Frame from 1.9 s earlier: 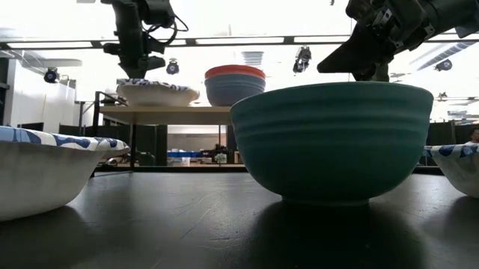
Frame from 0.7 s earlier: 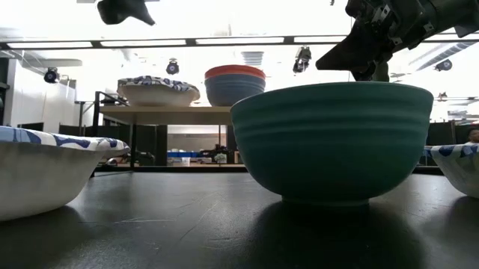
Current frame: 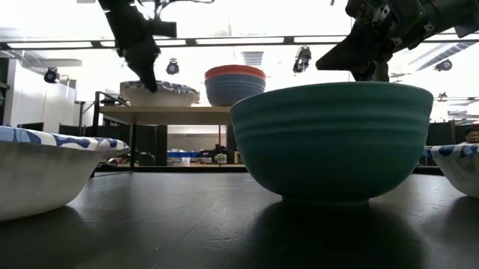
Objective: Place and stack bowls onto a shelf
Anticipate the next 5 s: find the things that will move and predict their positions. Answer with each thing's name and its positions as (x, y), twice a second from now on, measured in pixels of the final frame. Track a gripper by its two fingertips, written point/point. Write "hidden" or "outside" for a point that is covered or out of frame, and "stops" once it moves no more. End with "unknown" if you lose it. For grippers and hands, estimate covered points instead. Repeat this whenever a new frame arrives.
green ribbed bowl: (332, 140) (332, 140) (332, 140) (332, 140) (332, 140) (331, 140) (331, 140) (331, 140) (294, 97) (258, 54) (230, 25)
left gripper: (155, 93)/(153, 90) (158, 86)/(156, 83) (168, 50)/(165, 50) (175, 19)/(172, 23) (176, 21)/(172, 24) stops
right gripper: (316, 66)/(320, 68) (316, 64)/(319, 66) (312, 56)/(316, 60) (310, 60)/(312, 61) (317, 84)/(314, 80) (324, 106)/(317, 100) (328, 121)/(323, 120) (307, 112)/(305, 112) (287, 73)/(288, 75) (268, 34)/(271, 38) (252, 9)/(256, 15)

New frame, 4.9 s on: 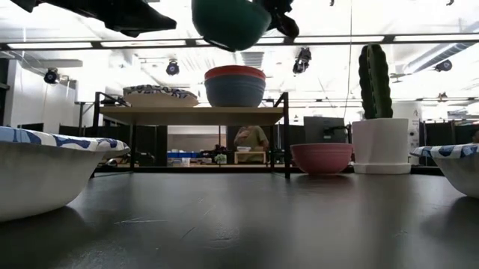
green ribbed bowl: (229, 19) (233, 46) (238, 72) hidden hidden hidden (239, 74) stops
left gripper: (177, 24)/(173, 27) (177, 24)/(173, 27) (177, 24)/(173, 27) (177, 24)/(173, 27) (177, 23)/(173, 26) (178, 20)/(174, 23) (178, 20)/(174, 23) (179, 22)/(175, 25) (186, 47)/(182, 50) (202, 35)/(197, 40) (144, 79)/(147, 81)
right gripper: (252, 2)/(257, 9) (250, 37)/(254, 41) (248, 71)/(251, 73) (240, 77)/(243, 78) (231, 75)/(234, 77) (221, 75)/(225, 78) (222, 65)/(228, 69) (229, 6)/(233, 10) (300, 20)/(301, 28) (316, 78)/(320, 81) (325, 69)/(329, 72)

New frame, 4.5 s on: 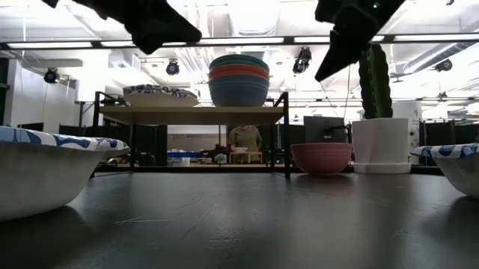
blue patterned paper bowl: (39, 170) (38, 170) (38, 170) (39, 150) (44, 50) (116, 8) (147, 34) (156, 67) (158, 80) (159, 89) (159, 92)
left gripper: (202, 35)/(197, 40) (144, 79)/(147, 81) (86, 123)/(97, 122) (44, 139)/(62, 137) (71, 42)/(90, 46) outside outside (147, 64)/(144, 58) (147, 65)/(145, 61) (148, 67)/(146, 64) (144, 79)/(144, 77)
right gripper: (316, 78)/(320, 81) (325, 69)/(329, 72) (335, 60)/(339, 63) (341, 53)/(346, 56) (334, 53)/(338, 56) (325, 46)/(330, 49) (323, 47)/(328, 50) (323, 52)/(328, 55) (320, 50)/(325, 53) (317, 46)/(320, 49) (315, 45)/(319, 48)

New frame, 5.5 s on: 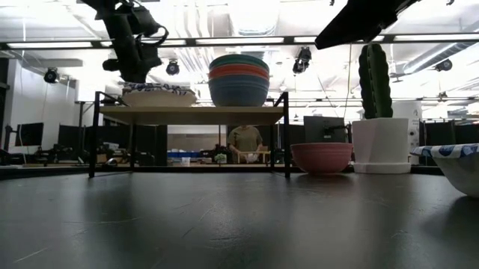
left gripper: (137, 90)/(140, 90) (159, 85)/(156, 83) (144, 79)/(143, 77) (147, 84)/(147, 82) (149, 89)/(151, 87) (169, 39)/(166, 38) (167, 4)/(163, 7) (171, 9)/(167, 11) (174, 12)/(171, 14) stops
right gripper: (315, 45)/(319, 49) (315, 45)/(319, 49) (314, 44)/(318, 48) (314, 44)/(318, 48) (314, 44)/(318, 48) (314, 44)/(318, 49) (321, 79)/(326, 82) (325, 94)/(330, 96) (329, 106)/(333, 108) (331, 109)/(335, 111) (328, 139)/(326, 137)

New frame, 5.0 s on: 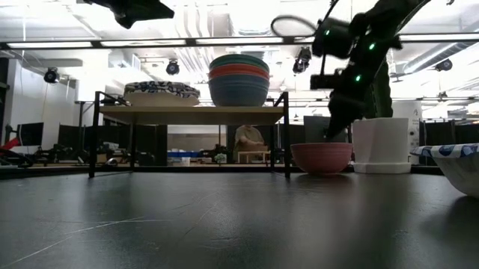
pink ribbed bowl: (322, 158) (325, 158) (325, 115) (307, 60) (267, 36) (242, 51) (239, 67) stops
left gripper: (174, 14)/(171, 16) (174, 14)/(171, 16) (174, 14)/(171, 16) (174, 15)/(171, 17) (174, 16)/(171, 18) (174, 19)/(171, 21) (174, 21)/(171, 24) (174, 23)/(170, 25) (173, 33)/(169, 36) (185, 30)/(180, 34) (195, 35)/(190, 39)
right gripper: (328, 139)/(326, 137) (327, 156)/(327, 152) (320, 106)/(321, 102) (301, 51)/(302, 47) (260, 29)/(261, 26) (234, 41)/(236, 38) (231, 41)/(236, 41) (228, 45)/(234, 46) outside (344, 82)/(344, 63) (393, 120)/(385, 108)

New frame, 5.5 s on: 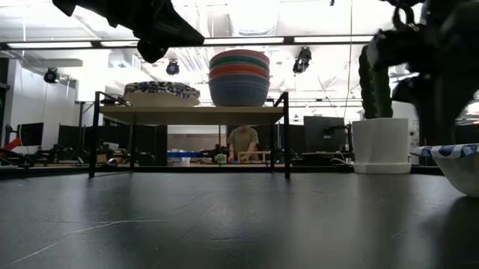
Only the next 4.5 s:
blue patterned paper bowl: (466, 167) (464, 162) (372, 145) (303, 113) (312, 107) (280, 57) (203, 8) (164, 37) (154, 64) (158, 82)
left gripper: (205, 40)/(201, 43) (211, 28)/(207, 31) (246, 16)/(245, 34) (276, 44)/(265, 55) (272, 63)/(268, 64) (244, 26)/(240, 28) outside (130, 29)/(127, 31) (132, 33)/(134, 34) (136, 40)/(144, 37)
right gripper: (442, 158)/(427, 153) (458, 155)/(451, 153) (349, 114)/(350, 109) (305, 70)/(306, 65) (293, 64)/(299, 66) (308, 13)/(313, 12) (322, 2)/(327, 3) outside outside outside

